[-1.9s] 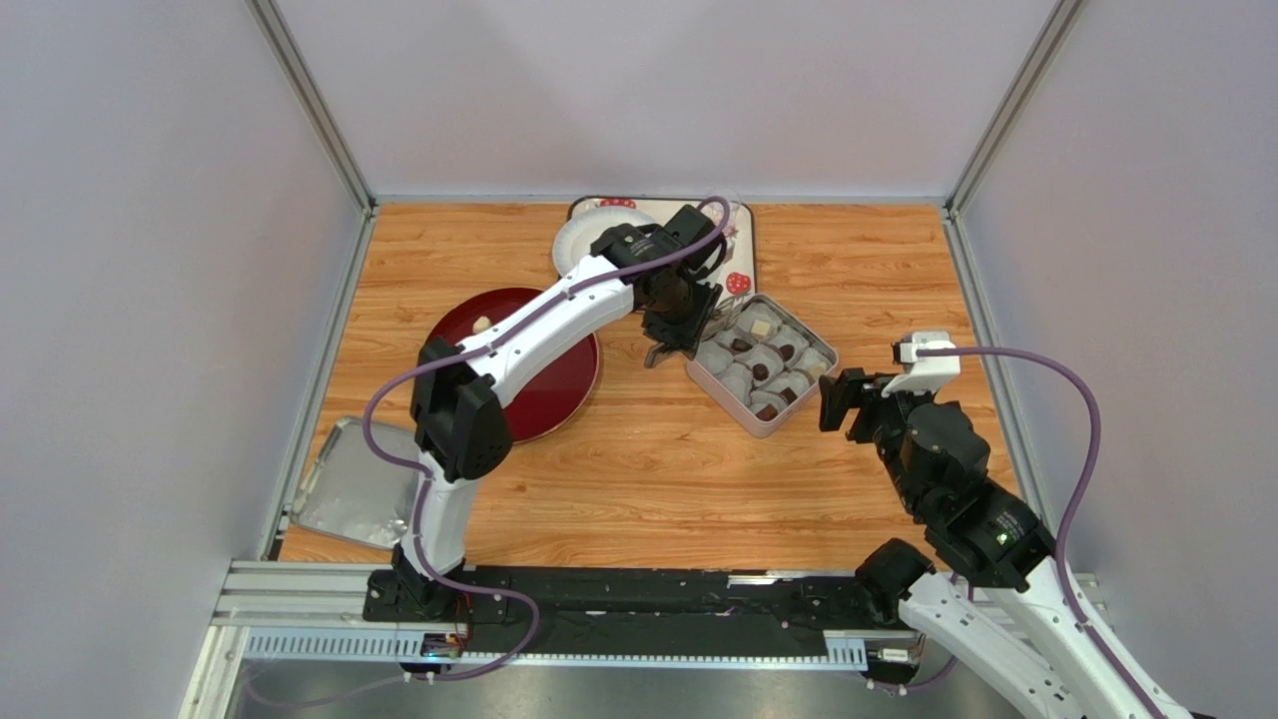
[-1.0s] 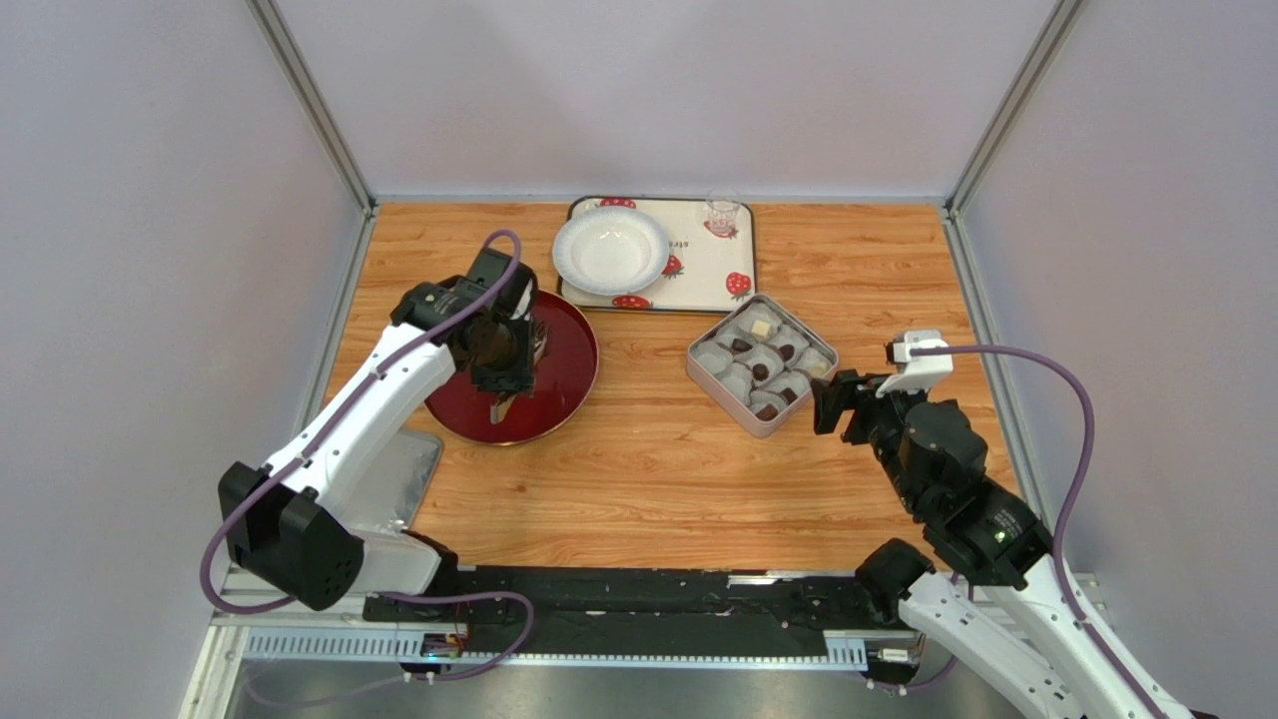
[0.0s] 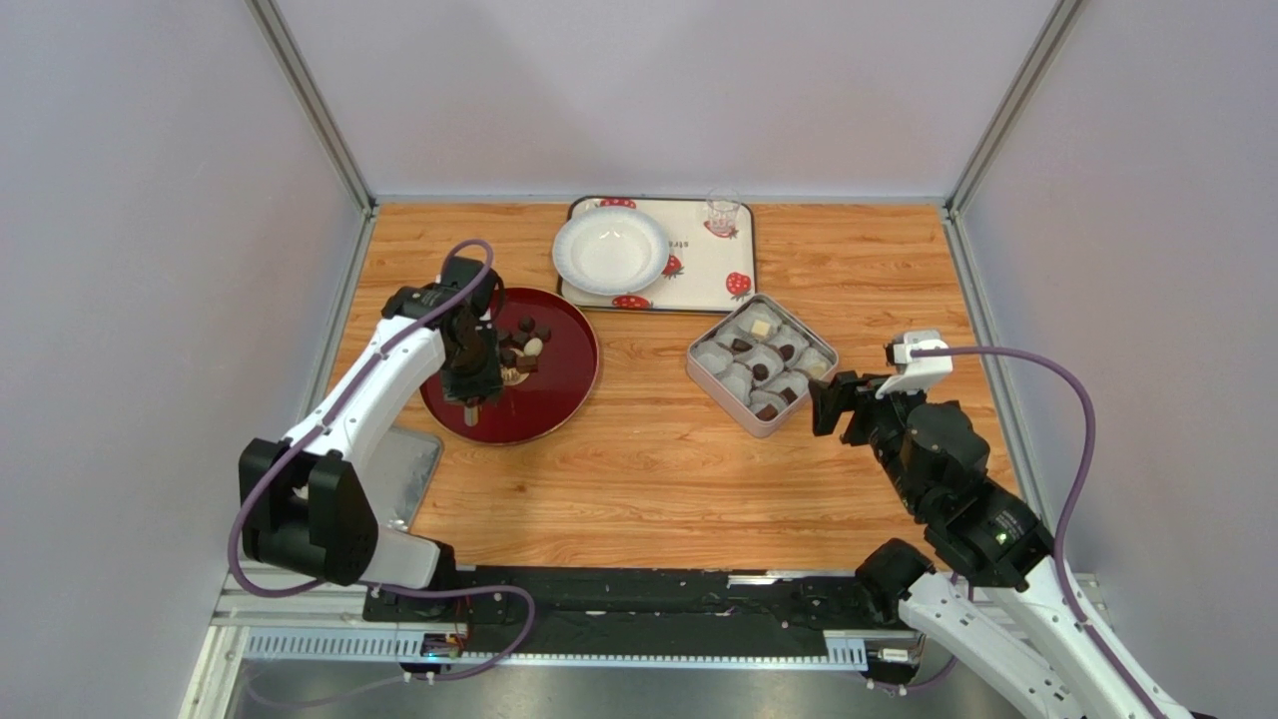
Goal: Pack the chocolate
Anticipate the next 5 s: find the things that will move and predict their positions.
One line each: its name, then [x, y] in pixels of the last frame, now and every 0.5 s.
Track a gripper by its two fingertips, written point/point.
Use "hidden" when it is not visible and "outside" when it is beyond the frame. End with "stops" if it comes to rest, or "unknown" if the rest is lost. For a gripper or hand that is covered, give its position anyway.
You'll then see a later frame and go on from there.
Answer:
metal tongs: [481, 372] [483, 379] [477, 379] [567, 356] [650, 349] [664, 356] [669, 360] [671, 363] [673, 358] [668, 345] [613, 346]
brown chocolate: hidden hidden hidden [607, 308] [694, 313] [712, 329] [715, 339] [713, 350] stops
robot's left gripper: [472, 405]/[491, 402] [477, 412]/[491, 410] [481, 407]/[494, 405] [561, 373]/[574, 374] [643, 370]/[655, 375] [648, 375]/[659, 381] [652, 381]/[663, 388] [652, 382]/[664, 388] [651, 379]/[667, 389] [657, 362]/[672, 370] [591, 358]/[608, 363]
robot's right gripper: [812, 382]/[863, 376] [813, 382]/[864, 376] [815, 382]/[865, 376] [817, 382]/[867, 376] [812, 384]/[862, 377] [809, 386]/[858, 378] [808, 387]/[858, 378] [807, 388]/[857, 378] [808, 386]/[858, 376] [809, 385]/[860, 375] [786, 387]/[836, 376]

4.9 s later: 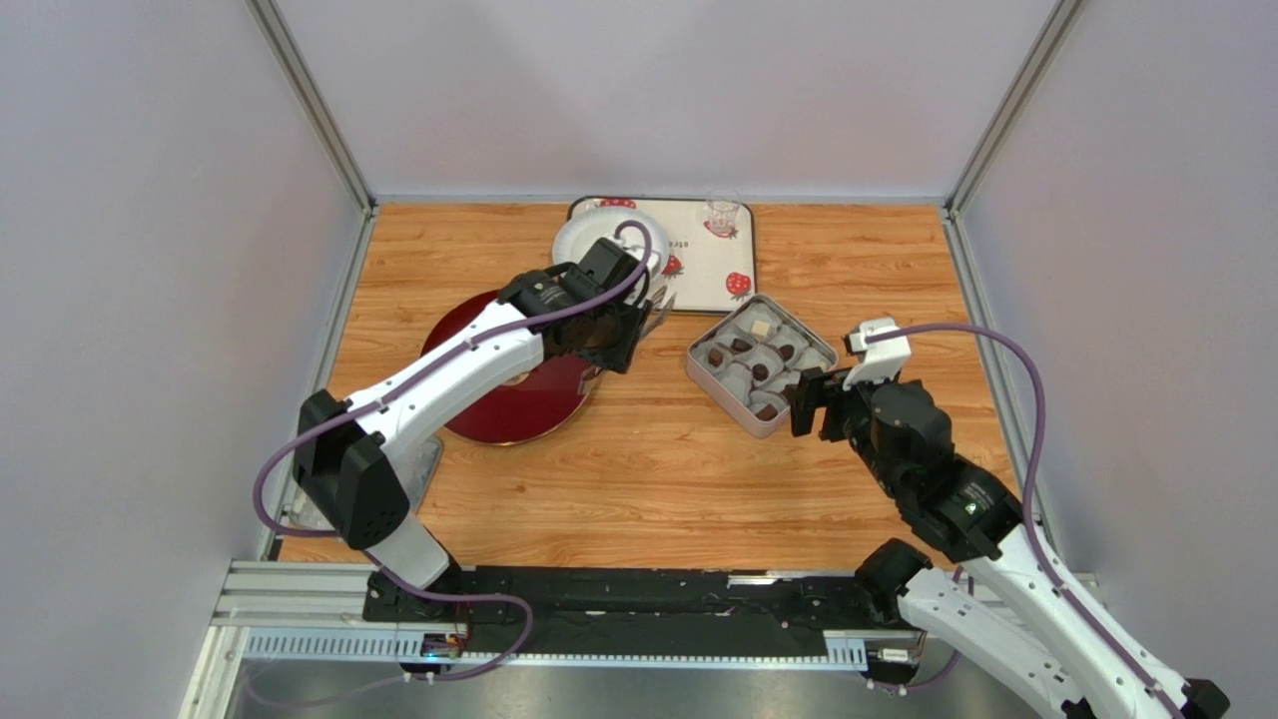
metal tongs: [627, 344] [550, 359] [498, 365] [480, 365] [482, 365] [483, 369] [502, 360] [600, 343] [682, 381] [689, 389] [691, 388]
white chocolate: hidden hidden hidden hidden hidden hidden [513, 314] [637, 295] [737, 350] [739, 369] [736, 379]
robot's left gripper: [610, 356]/[626, 362] [542, 372]/[560, 372] [479, 398]/[501, 391] [472, 395]/[493, 388] [473, 395]/[495, 387] [480, 397]/[492, 393] [498, 380]/[510, 376] [589, 360]/[601, 361] [668, 399]/[679, 404] [676, 408]/[687, 414] [676, 407]/[691, 415]

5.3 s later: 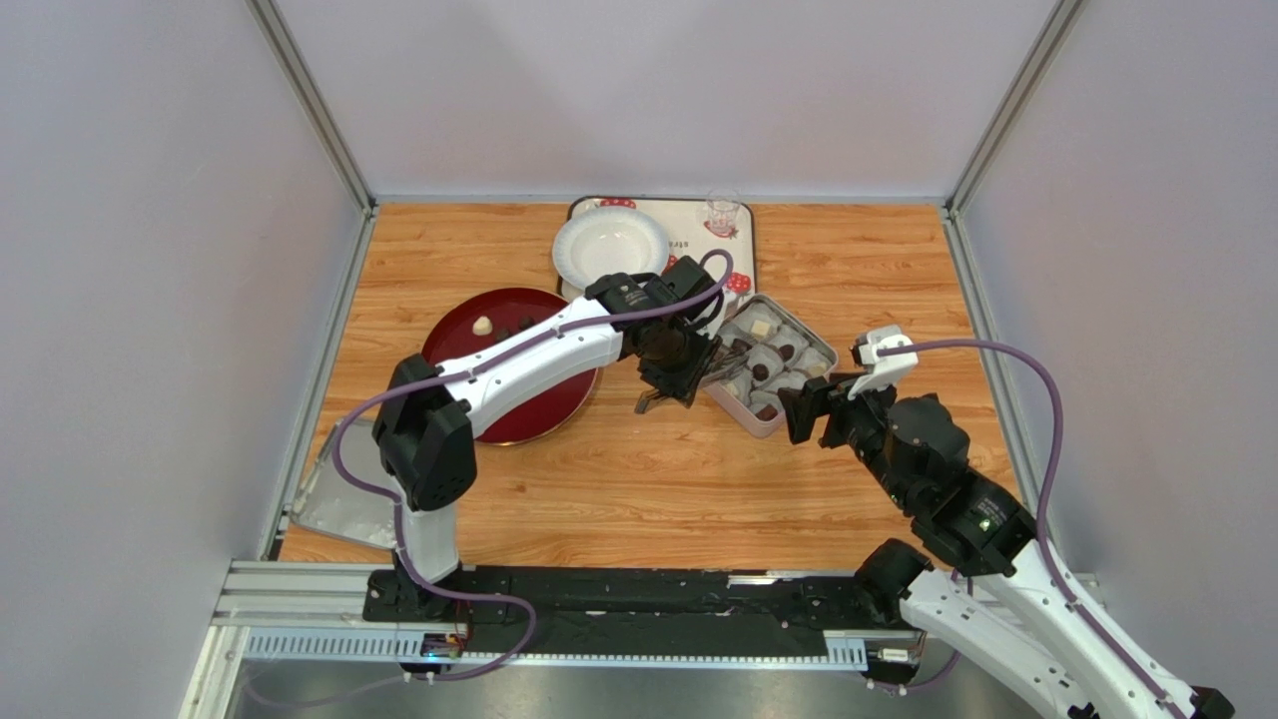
metal tongs: [691, 379] [646, 379] [626, 396] [633, 407] [643, 416] [649, 423] stops
robot's left gripper: [678, 398]/[691, 405] [641, 387]/[653, 391] [624, 414]/[637, 413] [626, 428]/[644, 427] [626, 441]/[653, 440] [628, 448]/[663, 447] [616, 425]/[654, 425] [497, 410]/[538, 394] [386, 461]/[428, 416] [358, 516]/[376, 465] [359, 475]/[379, 434]
robot's right gripper: [781, 390]/[829, 376] [782, 390]/[831, 375] [786, 388]/[835, 375] [791, 388]/[841, 376] [793, 390]/[843, 378] [796, 391]/[846, 381] [800, 398]/[850, 390] [783, 402]/[832, 393] [756, 408]/[800, 394] [754, 415]/[797, 399] [751, 418]/[794, 403]

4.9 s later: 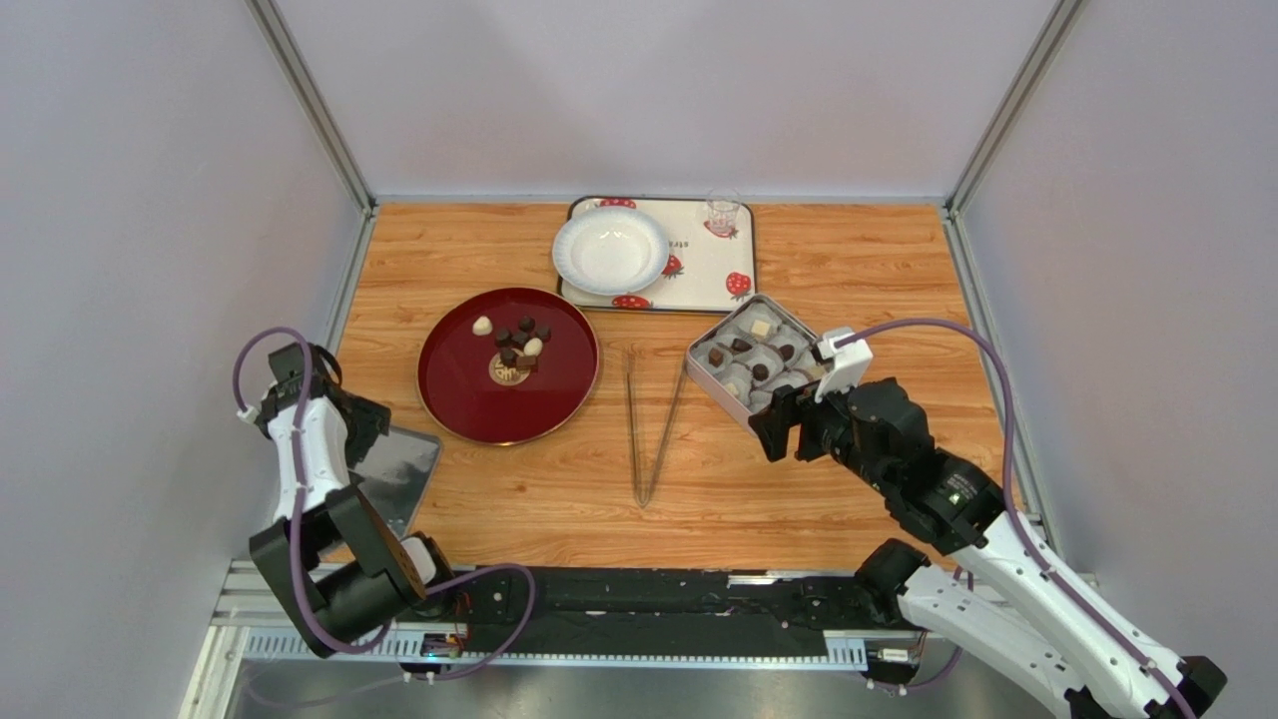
tin lid with bunny picture: [365, 483] [365, 483] [365, 483] [358, 487] [359, 454] [370, 405] [439, 352] [536, 313] [605, 293] [615, 294] [620, 313]
robot's left gripper: [359, 479]/[380, 437] [368, 436]/[385, 406] [382, 443]/[394, 425] [391, 435]/[391, 435] [375, 396]/[375, 396] [368, 347]/[368, 347] [450, 301]/[450, 301] [563, 276]/[563, 276] [615, 263]/[615, 263] [625, 268]/[625, 268] [612, 301]/[629, 281]
robot's right gripper: [751, 418]/[794, 403] [751, 417]/[795, 402] [751, 416]/[795, 401] [753, 414]/[797, 399] [757, 411]/[800, 397] [750, 416]/[792, 399] [712, 433]/[739, 408] [627, 422]/[655, 387] [609, 359]/[648, 330] [622, 321]/[636, 313] [635, 323]/[641, 319]

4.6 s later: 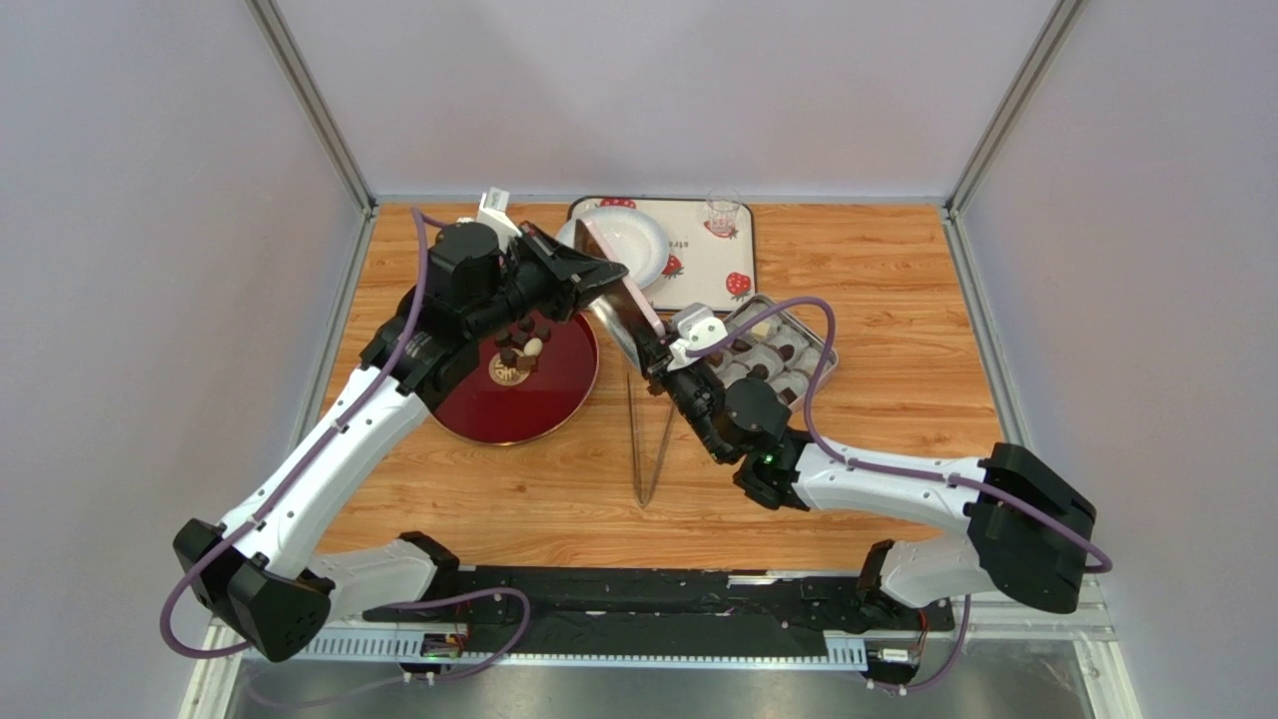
square chocolate tin: [761, 364] [761, 364] [761, 364] [761, 364] [761, 364] [761, 364] [761, 364] [761, 364] [761, 365] [740, 393] [737, 401]
tin lid with bunny picture: [617, 296] [621, 319] [637, 341] [637, 351] [630, 345] [610, 338] [582, 319] [577, 346] [577, 347] [579, 347] [597, 342]
robot's left gripper: [625, 269]/[625, 269] [594, 317]/[620, 292] [583, 341]/[613, 318] [590, 370]/[612, 351] [606, 353]/[610, 349] [600, 337]/[603, 334] [571, 324]/[575, 321] [564, 352]/[567, 351] [562, 355]/[565, 354] [562, 356]/[566, 355] [574, 352]/[578, 351]
robot's right gripper: [629, 318]/[636, 314] [638, 328]/[644, 323] [634, 350]/[639, 345] [623, 359]/[626, 354] [612, 371]/[622, 358] [620, 404]/[651, 359] [700, 407]/[744, 371] [715, 424]/[757, 405] [714, 428]/[755, 411] [673, 461]/[711, 442] [670, 427]/[710, 410]

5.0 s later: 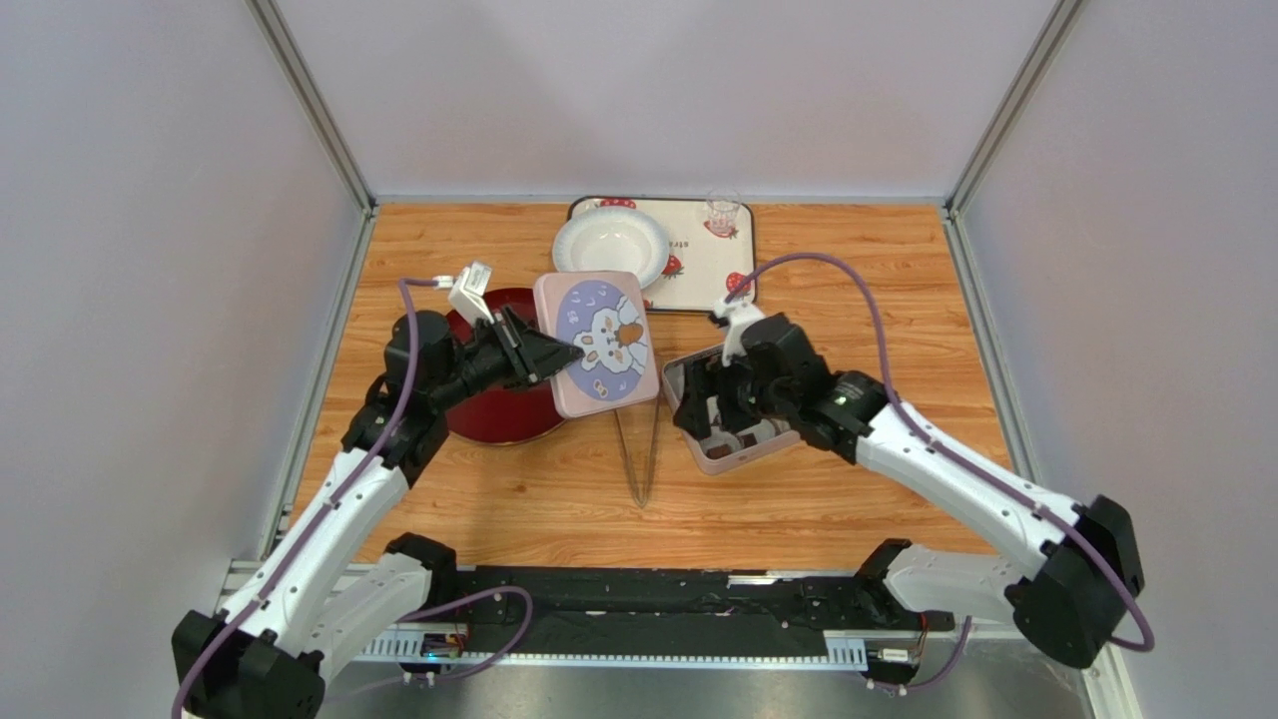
tin lid with bunny picture: [597, 342] [682, 336] [750, 326] [759, 357] [755, 377] [749, 385] [745, 389] [738, 398] stops
robot's left gripper: [577, 351]/[580, 350] [664, 341]/[667, 339] [734, 330]/[736, 328] [743, 360]/[745, 358] [735, 380]/[738, 378] [728, 392]/[733, 386] [705, 402]/[722, 389] [672, 419]/[698, 407] [654, 435]/[688, 421] [679, 443]/[703, 433] [687, 445]/[707, 437]
robot's right gripper: [675, 418]/[716, 403] [778, 349]/[820, 367] [790, 342]/[827, 369] [789, 344]/[824, 369] [778, 346]/[807, 367] [768, 356]/[798, 372] [765, 358]/[795, 372] [756, 361]/[787, 371] [751, 365]/[783, 372] stops

